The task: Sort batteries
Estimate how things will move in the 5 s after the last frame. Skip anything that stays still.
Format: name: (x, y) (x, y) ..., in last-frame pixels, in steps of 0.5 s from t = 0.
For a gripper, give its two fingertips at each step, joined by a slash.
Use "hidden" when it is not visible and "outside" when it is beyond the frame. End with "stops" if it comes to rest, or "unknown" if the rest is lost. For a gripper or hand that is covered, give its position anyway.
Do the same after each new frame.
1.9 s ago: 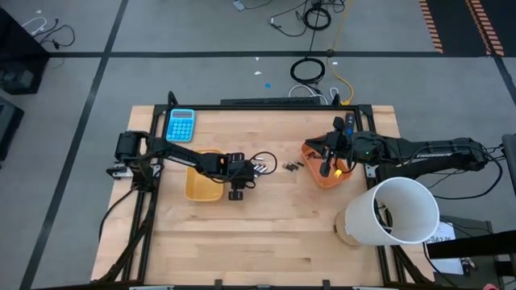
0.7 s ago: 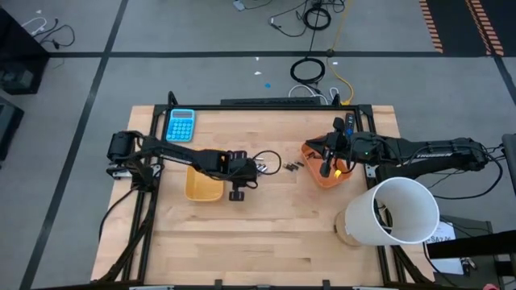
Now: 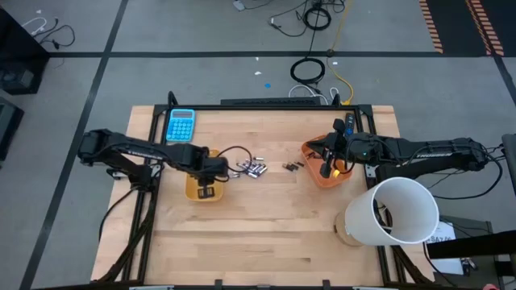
robot's left gripper: (211, 174)/(211, 179) (212, 162)/(214, 167) (234, 167)/(235, 172) (239, 174)/(239, 179) (241, 173)/(241, 178) (241, 171)/(241, 176) (239, 168)/(240, 174) (239, 169)/(240, 173) (241, 168)/(242, 172) (243, 164)/(243, 172) (246, 169)/(246, 176)

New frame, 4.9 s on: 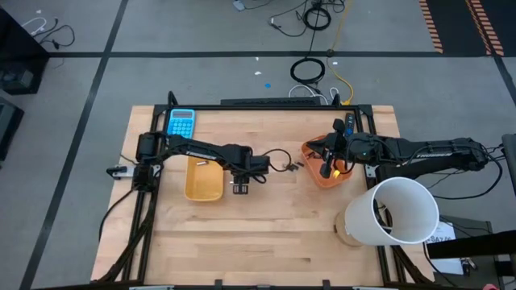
slim silver battery: (202, 164) (202, 164) (202, 164) (202, 164) (202, 164) hidden hidden hidden hidden (214, 173) (214, 172)
robot's left gripper: (244, 169)/(244, 176) (252, 171)/(251, 178) (251, 174)/(250, 181) (250, 179)/(249, 181) (232, 167)/(232, 169) (215, 165)/(216, 172) (232, 177)/(232, 183) (235, 183)/(235, 189) (233, 183)/(233, 189) (238, 173)/(238, 180) (240, 167)/(240, 173)

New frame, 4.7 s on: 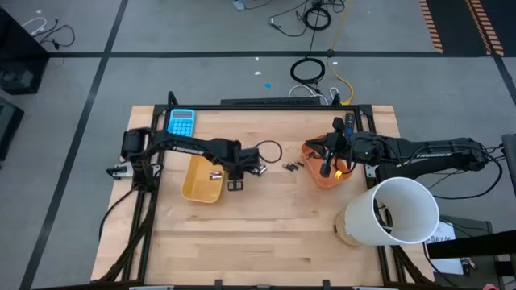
slim silver battery: hidden hidden hidden hidden hidden (268, 207) (277, 212) (286, 216) hidden hidden hidden
thick silver battery: (215, 177) (216, 172) (216, 167) hidden hidden (216, 167) stops
robot's left gripper: (239, 168)/(240, 174) (240, 169)/(240, 175) (242, 171)/(241, 173) (222, 169)/(222, 172) (241, 169)/(244, 181) (264, 196)/(267, 207) (271, 195)/(273, 205) (262, 187)/(264, 198) (249, 175)/(253, 186) (250, 179)/(254, 190) (253, 169)/(257, 181)
robot's right gripper: (305, 143)/(305, 142) (305, 143)/(305, 142) (305, 144)/(305, 143) (305, 144)/(306, 143) (302, 145)/(302, 144) (303, 145)/(303, 144) (298, 162)/(298, 160) (293, 205)/(293, 204) (300, 225)/(294, 216) (298, 222)/(297, 221) (276, 189)/(276, 189)

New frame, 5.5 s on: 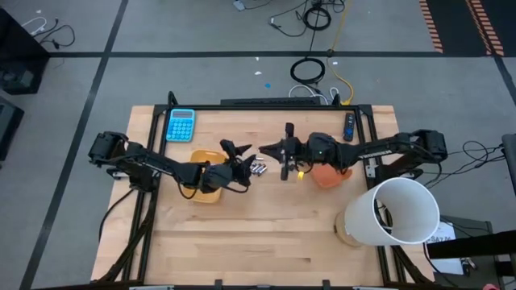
robot's left gripper: (252, 145)/(256, 154) (259, 138)/(263, 147) (258, 137)/(261, 146) (258, 135)/(261, 147) (258, 136)/(260, 144) (260, 137)/(262, 148) (261, 136)/(262, 144) (258, 132)/(260, 141) (259, 135)/(259, 139) (259, 134)/(261, 143) (261, 135)/(262, 144)

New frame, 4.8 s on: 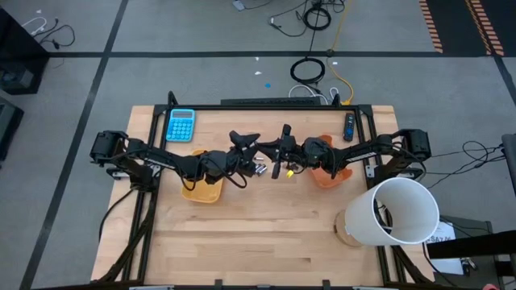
slim silver battery: hidden hidden hidden hidden hidden hidden hidden (214, 184) (211, 189) (208, 196) (207, 198)
robot's left gripper: (260, 134)/(261, 144) (261, 138)/(262, 145) (262, 138)/(262, 145) (262, 138)/(262, 146) (257, 141)/(258, 148) (231, 149)/(233, 159) (213, 156)/(221, 174) (228, 159)/(235, 175) (246, 160)/(249, 177) (252, 157)/(253, 172) (248, 154)/(249, 165)
robot's right gripper: (256, 145)/(256, 145) (256, 145)/(256, 145) (256, 145)/(256, 145) (254, 151)/(256, 144) (262, 147)/(264, 137) (281, 132)/(285, 122) (282, 127)/(286, 117) (282, 127)/(286, 117) (281, 138)/(283, 127) (283, 144)/(284, 133) (282, 142)/(284, 132)

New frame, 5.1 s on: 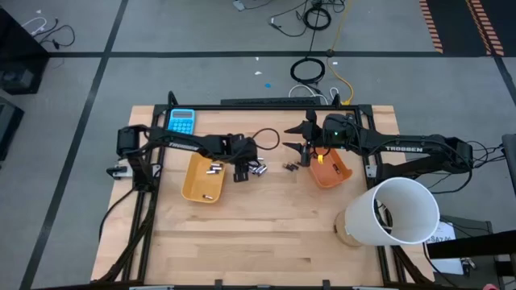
robot's left gripper: (248, 155)/(249, 165) (250, 153)/(251, 163) (250, 155)/(251, 165) (236, 160)/(238, 170) (240, 158)/(239, 169) (239, 166)/(238, 171) (237, 174)/(237, 175) (206, 181)/(206, 183) (203, 168)/(203, 176) (240, 165)/(240, 173) (251, 155)/(250, 163)
robot's right gripper: (282, 142)/(284, 132) (282, 142)/(284, 131) (282, 142)/(284, 132) (282, 142)/(284, 132) (282, 142)/(284, 132) (282, 142)/(284, 131) (282, 142)/(284, 132) (282, 143)/(284, 132) (282, 143)/(284, 133) (282, 146)/(283, 135) (292, 147)/(293, 136)

